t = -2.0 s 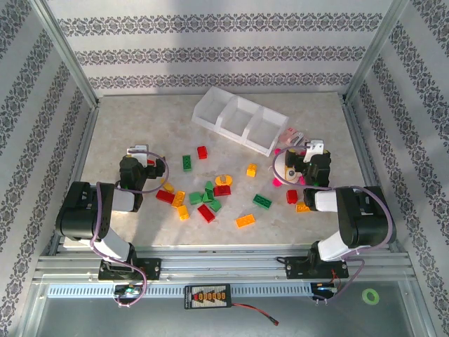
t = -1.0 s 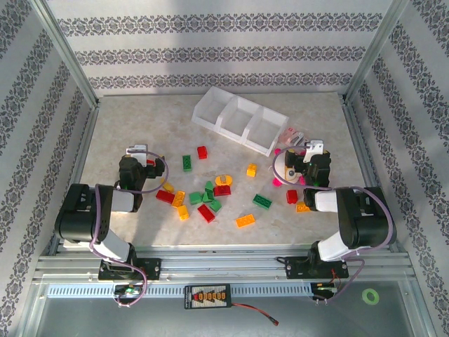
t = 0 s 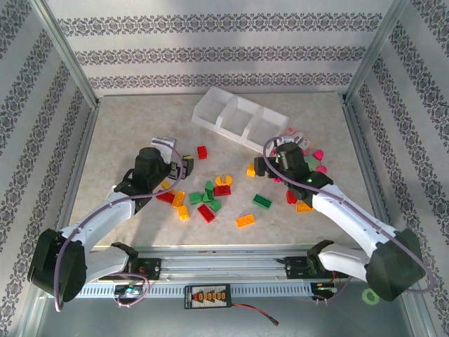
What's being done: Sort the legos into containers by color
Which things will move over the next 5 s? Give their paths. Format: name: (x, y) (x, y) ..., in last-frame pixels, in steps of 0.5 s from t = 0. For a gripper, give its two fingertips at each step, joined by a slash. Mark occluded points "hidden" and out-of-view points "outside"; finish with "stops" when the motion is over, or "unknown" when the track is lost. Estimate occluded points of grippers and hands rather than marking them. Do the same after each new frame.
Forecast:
small yellow square brick: (251, 170) (251, 170) hidden hidden hidden (256, 137) hidden (257, 136) stops
robot's left gripper: (166, 151)/(190, 158) (164, 158)/(188, 164) (163, 159)/(187, 164) (165, 160)/(189, 166) (170, 166)/(193, 170) (169, 164)/(193, 165) (176, 166)/(193, 164) (183, 168)/(191, 168) (187, 154)/(194, 154) (201, 116)/(207, 116) (205, 113)/(212, 113)
robot's right gripper: (260, 160)/(286, 159) (244, 163)/(265, 165) (249, 171)/(258, 173) (251, 153)/(257, 154) (259, 132)/(264, 133) (250, 130)/(269, 131) (236, 139)/(259, 135) (237, 146)/(260, 142) (240, 143)/(264, 140) (241, 143)/(265, 140) (245, 145)/(269, 142)

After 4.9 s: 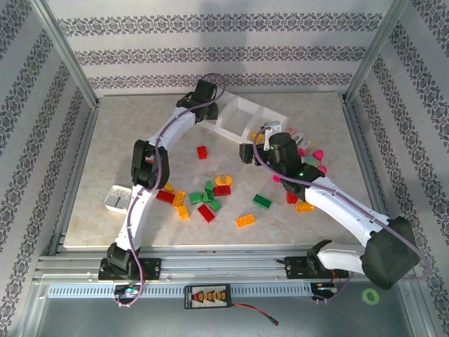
robot's left gripper: (206, 111)/(212, 112) (200, 111)/(218, 113) (178, 131)/(202, 133) (156, 162)/(180, 160) (148, 167)/(173, 163) (148, 167)/(173, 163) (151, 167)/(176, 163) (181, 161)/(204, 165) (192, 152)/(215, 159) (185, 148)/(209, 150) (189, 145)/(210, 144)
robot's right gripper: (245, 145)/(269, 142) (245, 153)/(270, 150) (233, 167)/(256, 163) (205, 180)/(224, 172) (210, 178)/(228, 173) (217, 180)/(234, 178) (220, 169)/(232, 168) (246, 132)/(259, 133) (254, 119)/(269, 121) (252, 119)/(274, 120) (243, 134)/(267, 130)

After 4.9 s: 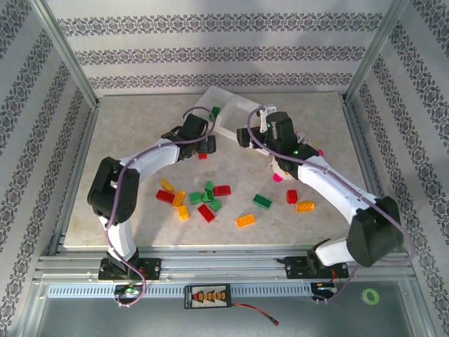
small red brick: (202, 152) (202, 152) (202, 151) (201, 148) (200, 155) (201, 159) hidden hidden hidden (242, 126) hidden
robot's left gripper: (187, 145)/(210, 144) (195, 148)/(210, 147) (198, 150)/(205, 149) (197, 144)/(205, 143) (197, 147)/(204, 147) (196, 158)/(203, 157) (215, 124)/(222, 122) (225, 114)/(232, 113) (223, 113)/(239, 109) (189, 133)/(212, 128) (155, 162)/(179, 156)
robot's right gripper: (242, 130)/(266, 126) (245, 142)/(270, 137) (242, 144)/(266, 139) (240, 145)/(264, 140) (241, 146)/(265, 142) (241, 146)/(265, 143) (243, 147)/(268, 144) (244, 148)/(269, 145) (245, 147)/(270, 144) (231, 147)/(255, 144) (206, 141)/(226, 139)

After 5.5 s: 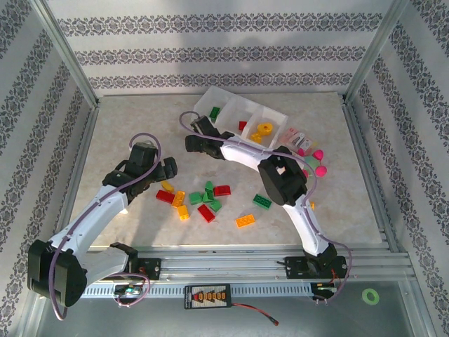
robot's left gripper: (146, 171)/(171, 166) (146, 172)/(171, 166) (152, 169)/(176, 165) (181, 164)/(204, 172) (189, 162)/(211, 172) (193, 162)/(213, 175) (204, 168)/(218, 189) (206, 176)/(217, 198) (206, 175)/(217, 198) (205, 175)/(216, 198) (195, 171)/(212, 190)
robot's right gripper: (192, 143)/(207, 142) (194, 144)/(201, 143) (198, 143)/(201, 142) (225, 119)/(229, 119) (238, 114)/(241, 115) (233, 119)/(249, 120) (243, 156)/(265, 153) (247, 204)/(268, 193) (256, 204)/(266, 198) (250, 192)/(256, 189) (217, 131)/(223, 130)

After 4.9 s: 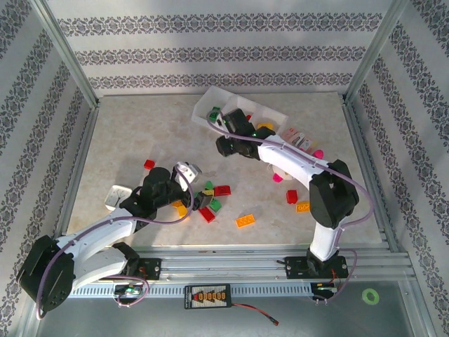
yellow curved piece: hidden hidden hidden hidden hidden (168, 186) (172, 181) (184, 172) hidden hidden hidden
robot's left gripper: (197, 172)/(213, 191) (192, 170)/(210, 187) (190, 169)/(209, 186) (180, 168)/(203, 178) (158, 178)/(181, 173) (159, 184)/(171, 179) (162, 186)/(169, 183) (179, 168)/(183, 166) (230, 142)/(234, 142) (252, 119)/(255, 118) (254, 117)/(265, 118)
robot's right gripper: (222, 145)/(228, 144) (216, 106)/(221, 106) (215, 92)/(221, 93) (212, 101)/(229, 102) (221, 128)/(242, 122) (212, 154)/(232, 144) (214, 153)/(235, 143) (234, 149)/(257, 142) (269, 145)/(294, 146) (271, 151)/(296, 152) (274, 154)/(298, 156)

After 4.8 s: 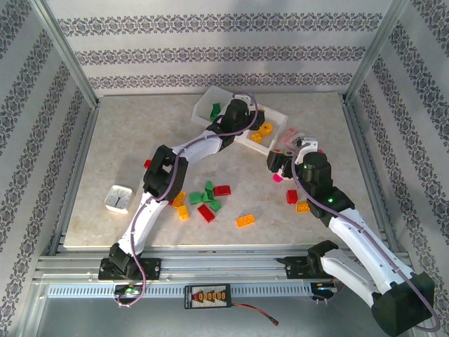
red rounded brick: (292, 197) (292, 197) (292, 197) (291, 197) (284, 189) (268, 166) (253, 139) (241, 118) (243, 119) stops
robot's left gripper: (257, 115)/(262, 115) (248, 118)/(266, 120) (231, 133)/(248, 148) (228, 150)/(240, 171) (228, 156)/(239, 177) (215, 166)/(228, 185) (206, 165)/(221, 183) (203, 166)/(219, 184) (197, 172)/(212, 193) (181, 181)/(197, 204) (178, 186)/(194, 208)
robot's right gripper: (273, 152)/(297, 154) (273, 156)/(297, 158) (282, 174)/(305, 181) (283, 189)/(300, 193) (286, 188)/(293, 190) (259, 148)/(266, 149) (239, 108)/(246, 109) (236, 107)/(251, 108) (229, 125)/(248, 121) (209, 172)/(227, 165) (205, 186)/(219, 181)

